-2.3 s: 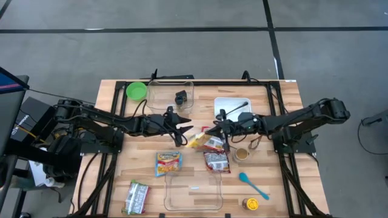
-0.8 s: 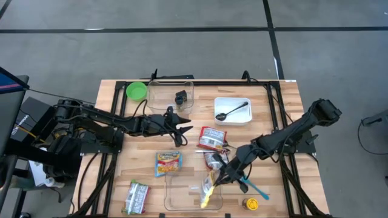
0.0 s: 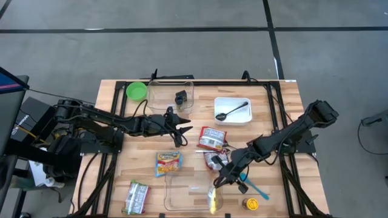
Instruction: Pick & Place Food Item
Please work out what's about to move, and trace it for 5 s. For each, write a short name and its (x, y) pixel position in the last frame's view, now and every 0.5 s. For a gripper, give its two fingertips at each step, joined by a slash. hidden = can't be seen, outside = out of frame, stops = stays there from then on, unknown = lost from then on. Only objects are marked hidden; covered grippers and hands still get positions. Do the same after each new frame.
robot's left gripper: (191, 122)/(192, 127) (191, 122)/(192, 127) (191, 122)/(192, 127) (191, 122)/(192, 127) (191, 122)/(192, 127) (191, 122)/(192, 127) (189, 123)/(191, 128) (188, 124)/(190, 129) (188, 124)/(190, 129) (188, 126)/(190, 131) (183, 136)/(183, 141)
robot's right gripper: (216, 188)/(216, 188) (215, 184)/(215, 184) (216, 184)/(216, 183) (216, 180)/(214, 177) (218, 176)/(216, 173) (213, 157)/(213, 157) (213, 142)/(213, 142) (217, 131)/(217, 131) (219, 132)/(219, 132) stops

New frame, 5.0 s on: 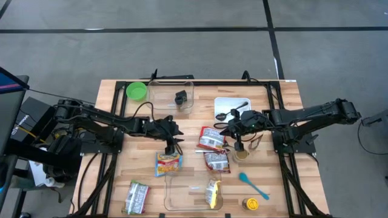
robot's left gripper: (183, 135)/(184, 140) (179, 143)/(179, 149) (179, 146)/(178, 151) (180, 149)/(179, 154) (183, 148)/(182, 154) (188, 151)/(186, 157) (184, 152)/(182, 157) (182, 146)/(180, 153) (179, 146)/(177, 155) (177, 148)/(175, 154) (175, 148)/(174, 154)

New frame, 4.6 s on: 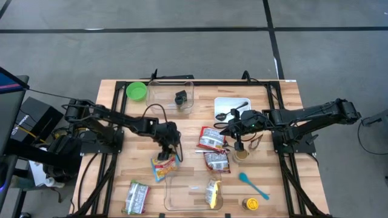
blue and orange snack bag: (165, 167) (164, 167) (164, 167) (164, 167) (163, 167) (163, 168) (165, 165) (173, 155) (191, 130) (194, 129) (197, 128)
robot's left gripper: (176, 148)/(175, 154) (175, 148)/(174, 154) (174, 151)/(173, 156) (173, 151)/(171, 156) (171, 151)/(170, 156) (171, 153)/(170, 154) (172, 153)/(172, 153) (178, 143)/(178, 143) (186, 128)/(186, 128) (192, 129)/(192, 129) (196, 126)/(196, 126)

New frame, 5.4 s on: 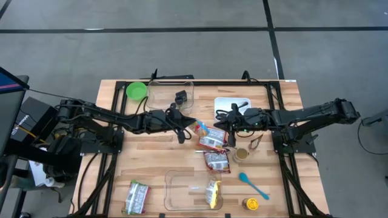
blue and orange snack bag: (199, 128) (199, 130) (199, 131) (199, 132) (199, 132) (199, 133) (199, 134) (198, 134) (198, 135) (198, 136) (199, 140)
robot's left gripper: (196, 120)/(196, 120) (196, 123)/(196, 123) (196, 123)/(196, 123) (196, 123)/(196, 123) (196, 123)/(196, 123) (197, 124)/(197, 124) (197, 126)/(197, 126) (197, 126)/(197, 126) (197, 126)/(197, 126) (197, 127)/(197, 127) (197, 128)/(197, 130)
robot's right gripper: (214, 125)/(214, 125) (208, 128)/(208, 128) (209, 128)/(209, 127) (208, 135)/(209, 126) (207, 135)/(209, 127) (208, 137)/(209, 130) (208, 137)/(209, 130) (205, 139)/(206, 132) (204, 138)/(205, 133) stops

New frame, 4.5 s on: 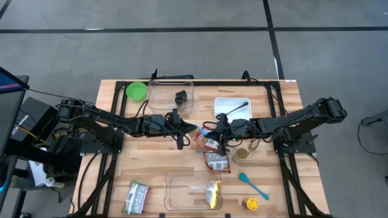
blue and orange snack bag: (198, 136) (199, 140) (200, 145) (201, 155) (203, 169) (202, 174) (198, 176) (194, 180) (199, 182) stops
robot's left gripper: (197, 127)/(197, 127) (196, 128)/(197, 130) (191, 125)/(192, 130) (190, 126)/(191, 130) (190, 126)/(191, 130) (190, 126)/(191, 130) (190, 126)/(191, 131) (190, 126)/(191, 131) (190, 132)/(190, 137) (187, 148)/(185, 153) (187, 148)/(185, 153)
robot's right gripper: (205, 136)/(205, 135) (205, 136)/(205, 136) (207, 139)/(207, 139) (208, 153)/(208, 153) (210, 164)/(210, 164) (209, 167)/(209, 167) (202, 170)/(202, 170) (195, 176)/(195, 176) (203, 179)/(203, 179) (205, 179)/(205, 179) (207, 181)/(206, 180)

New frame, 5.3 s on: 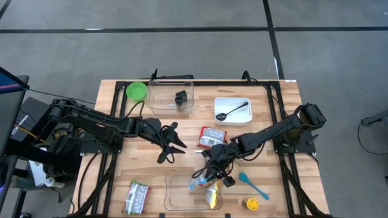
robot's left gripper: (187, 148)/(185, 153) (187, 148)/(185, 153) (187, 146)/(186, 151) (185, 138)/(185, 142) (179, 136)/(179, 140) (172, 131)/(173, 134) (172, 128)/(174, 131) stops
robot's right gripper: (208, 182)/(206, 179) (211, 181)/(209, 178) (208, 167)/(207, 164) (209, 149)/(209, 148) (210, 140)/(210, 140) (212, 124)/(212, 124) (229, 126)/(229, 126) (252, 127)/(252, 127) (262, 129)/(262, 129) (264, 137)/(264, 137) (259, 137)/(259, 137)

